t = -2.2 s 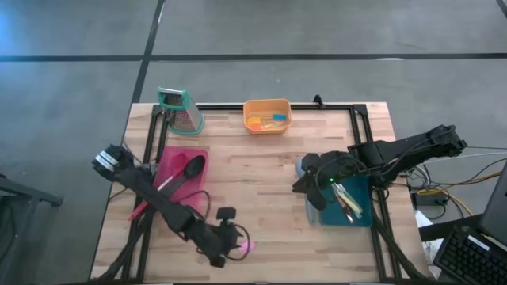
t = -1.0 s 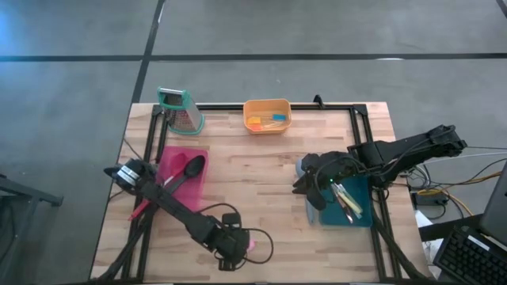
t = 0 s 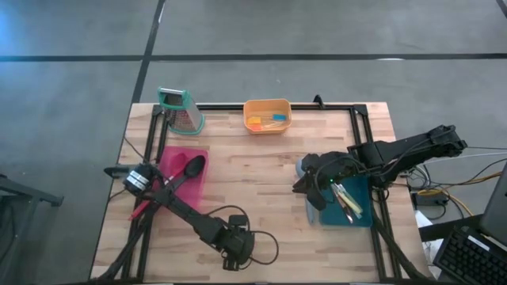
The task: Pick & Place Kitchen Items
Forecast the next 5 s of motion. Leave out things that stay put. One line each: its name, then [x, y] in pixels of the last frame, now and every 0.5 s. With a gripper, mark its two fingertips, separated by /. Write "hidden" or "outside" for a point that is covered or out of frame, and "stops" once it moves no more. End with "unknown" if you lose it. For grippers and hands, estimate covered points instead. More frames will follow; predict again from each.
pink binder clip: hidden hidden [250, 211] [251, 194] [251, 168] [250, 154] [250, 143] [253, 134] [266, 123] [265, 95] [255, 102]
robot's left gripper: [241, 239]/[240, 249] [238, 243]/[238, 245] [249, 213]/[249, 214] [257, 194]/[257, 196] [255, 166]/[255, 168] [254, 153]/[254, 154] [254, 140]/[254, 142] [255, 136]/[255, 138] [244, 113]/[249, 122] [239, 115]/[244, 124] [240, 117]/[245, 126]
robot's right gripper: [293, 191]/[293, 188] [293, 191]/[293, 189] [295, 193]/[295, 190] [285, 192]/[285, 191] [282, 180]/[282, 180] [277, 164]/[278, 157] [256, 148]/[259, 138] [247, 142]/[248, 139] [266, 127]/[267, 126] [277, 106]/[278, 106] [275, 112]/[275, 112]

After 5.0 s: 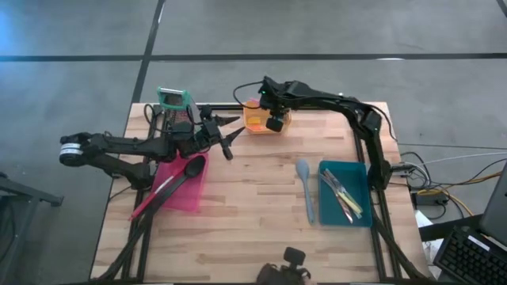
pink binder clip: [255, 102] [254, 110] [253, 115] stops
robot's right gripper: [275, 112]/[275, 112] [273, 118]/[273, 118] [273, 123]/[273, 123] [271, 121]/[272, 117] [270, 121]/[272, 113] [287, 132]/[290, 125] [300, 167]/[302, 162] [301, 200]/[304, 195] [307, 209]/[310, 203] [311, 219]/[312, 214] [307, 221]/[311, 211]

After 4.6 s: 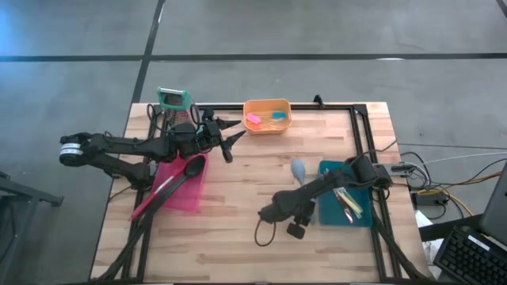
robot's right gripper: [311, 219]/[313, 214] [306, 221]/[310, 211] [304, 218]/[308, 210] [294, 219]/[296, 213] [287, 229]/[288, 226] [281, 219]/[281, 217] [293, 217]/[295, 212] [308, 219]/[313, 210] [309, 223]/[313, 214] [310, 229]/[314, 221] [304, 228]/[309, 220]

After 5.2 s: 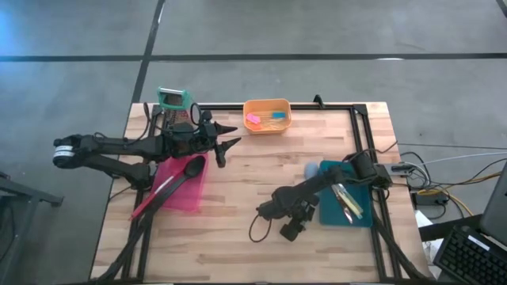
robot's right gripper: [304, 226]/[308, 219] [297, 229]/[304, 219] [289, 222]/[295, 210] [287, 205]/[287, 195] [297, 199]/[295, 190] [291, 205]/[289, 199] [293, 214]/[290, 206] [291, 215]/[289, 209] [285, 209]/[285, 209] [291, 195]/[291, 195] [289, 203]/[288, 202]

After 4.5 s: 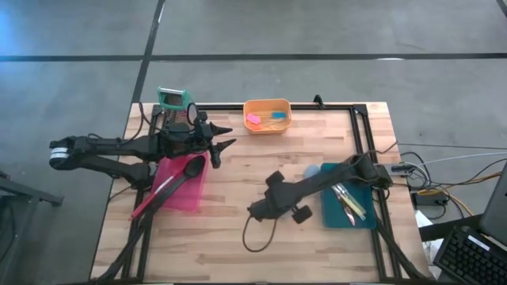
robot's right gripper: [291, 195]/[291, 195] [289, 203]/[288, 202] [288, 212]/[282, 204] [291, 213]/[286, 207] [289, 211]/[286, 209] [275, 213]/[275, 213] [281, 216]/[279, 213] [282, 223]/[276, 215] [277, 223]/[275, 220] [268, 218]/[268, 218] [276, 210]/[274, 207]

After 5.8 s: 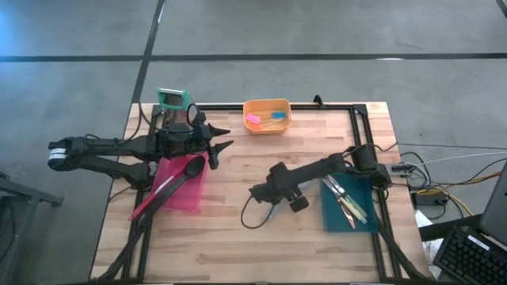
light blue silicone spoon: [291, 196] [291, 196] [290, 195] [287, 196] [281, 189] [275, 182] [273, 176] [276, 169] [277, 161] stops
robot's left gripper: [230, 131]/[234, 140] [230, 131]/[234, 140] [230, 131]/[233, 140] [230, 131]/[233, 140] [223, 130]/[226, 140] [213, 140]/[215, 149] [223, 153]/[223, 163] [237, 163]/[236, 173] [242, 166]/[242, 176] [248, 165]/[247, 175] [250, 165]/[249, 173]
robot's right gripper: [295, 193]/[291, 186] [294, 194]/[291, 189] [292, 201]/[289, 194] [291, 198]/[291, 196] [282, 192]/[281, 191] [267, 187]/[266, 186] [273, 173]/[273, 171] [279, 168]/[279, 167] [278, 160]/[278, 158] [273, 161]/[273, 159] [271, 163]/[271, 161]

